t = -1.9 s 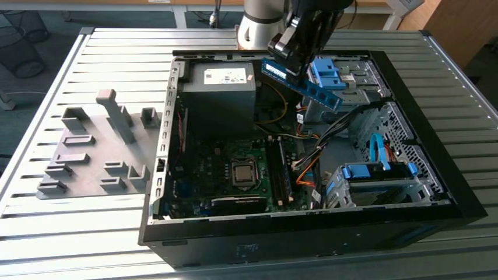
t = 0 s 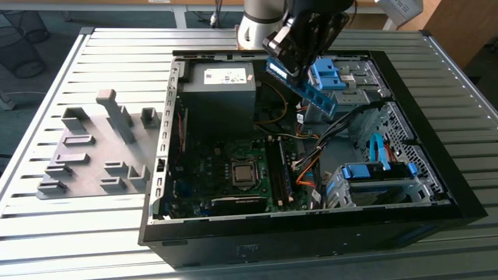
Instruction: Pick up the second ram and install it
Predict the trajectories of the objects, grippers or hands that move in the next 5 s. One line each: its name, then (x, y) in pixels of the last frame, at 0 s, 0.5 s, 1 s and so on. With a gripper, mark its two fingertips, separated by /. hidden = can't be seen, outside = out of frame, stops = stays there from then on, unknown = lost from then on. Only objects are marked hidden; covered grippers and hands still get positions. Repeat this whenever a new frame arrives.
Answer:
blue RAM stick: (301, 87) (301, 89) (301, 92) (300, 94) (300, 96) (300, 97) (299, 99) (299, 100) stops

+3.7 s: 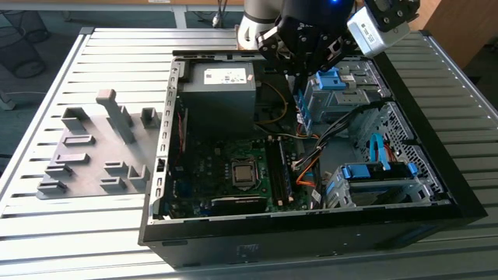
blue RAM stick: (299, 101) (299, 101) (299, 102) (297, 104) (295, 106) (295, 108) (294, 109) (293, 111) (293, 112) stops
gripper: (294, 103)/(291, 103) (294, 103)/(291, 103) (294, 103)/(291, 103) (293, 104)/(290, 104) (292, 106)/(289, 106) (289, 109)/(287, 109) (288, 111)/(285, 111) stops

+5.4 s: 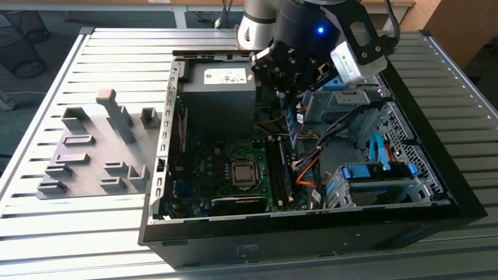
blue RAM stick: (289, 119) (288, 122) (287, 125) (286, 127) (286, 127) (286, 127) (284, 130) (284, 134) (283, 138) stops
gripper: (285, 116)/(282, 116) (283, 120)/(281, 120) (282, 122)/(280, 122) (281, 124)/(279, 124) (281, 124)/(279, 124) (281, 124)/(279, 124) (281, 126)/(278, 126) (280, 130)/(277, 130) (279, 133)/(277, 133) stops

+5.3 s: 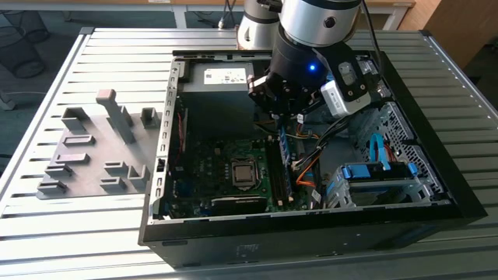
blue RAM stick: (282, 140) (282, 141) (282, 144) (282, 148) (282, 151) (282, 153) (282, 154) (282, 156) (282, 159) stops
gripper: (279, 136)/(277, 136) (279, 136)/(276, 136) (279, 139)/(276, 139) (278, 142)/(276, 142) (278, 145)/(276, 145) (278, 147)/(276, 147) (278, 147)/(276, 147) (278, 149)/(275, 149) (277, 152)/(275, 152) (277, 155)/(274, 155) (276, 158)/(274, 158)

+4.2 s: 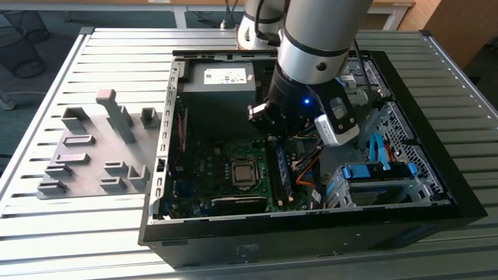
blue RAM stick: (282, 160) (282, 161) (282, 162) (282, 163) (282, 164) (281, 165) (281, 167) (281, 168) stops
gripper: (277, 154)/(275, 154) (276, 156)/(274, 156) (276, 158)/(274, 158) (276, 158)/(274, 158) (276, 158)/(274, 158) (276, 159)/(274, 159) (275, 161)/(273, 161) (275, 164)/(273, 164) (275, 166)/(273, 166) stops

